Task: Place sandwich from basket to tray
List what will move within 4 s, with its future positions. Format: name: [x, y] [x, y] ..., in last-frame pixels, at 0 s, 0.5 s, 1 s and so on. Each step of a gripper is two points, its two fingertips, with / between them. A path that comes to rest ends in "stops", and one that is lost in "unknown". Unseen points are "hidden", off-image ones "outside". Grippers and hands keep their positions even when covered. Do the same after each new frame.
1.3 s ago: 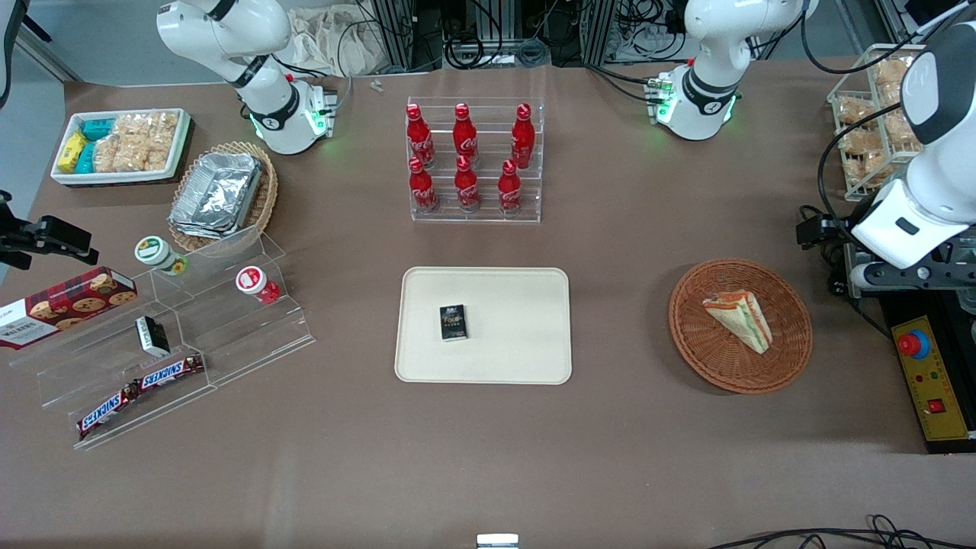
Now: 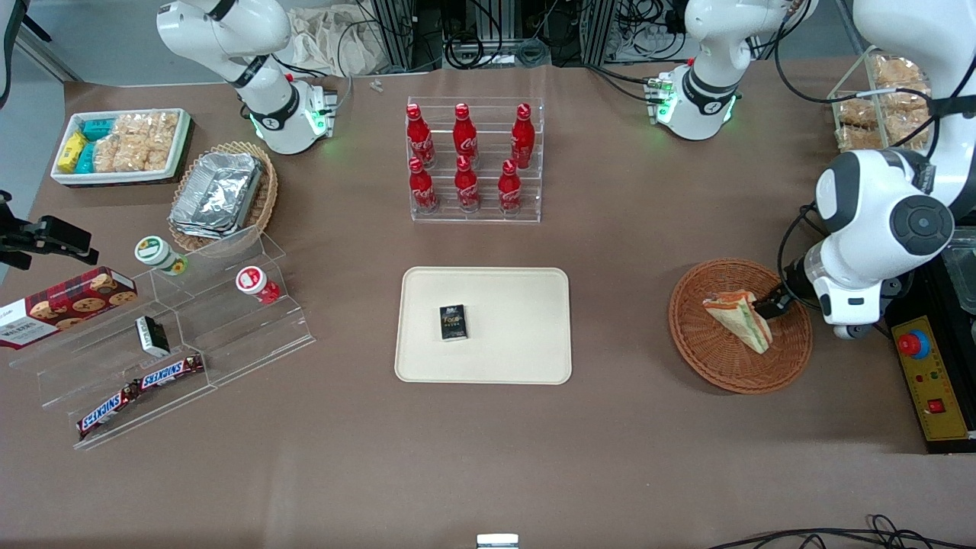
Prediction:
triangular wrapped sandwich: [741, 319] [741, 319] [741, 319] [740, 318] [740, 319] [675, 314] [605, 308] hidden hidden
right gripper: [756, 302]/[761, 316] [747, 317]/[756, 332] [741, 319]/[750, 335] [736, 315]/[745, 330] [734, 313]/[741, 329] [666, 307]/[672, 323] [559, 303]/[565, 319] [522, 309]/[528, 325] [520, 311]/[528, 328]

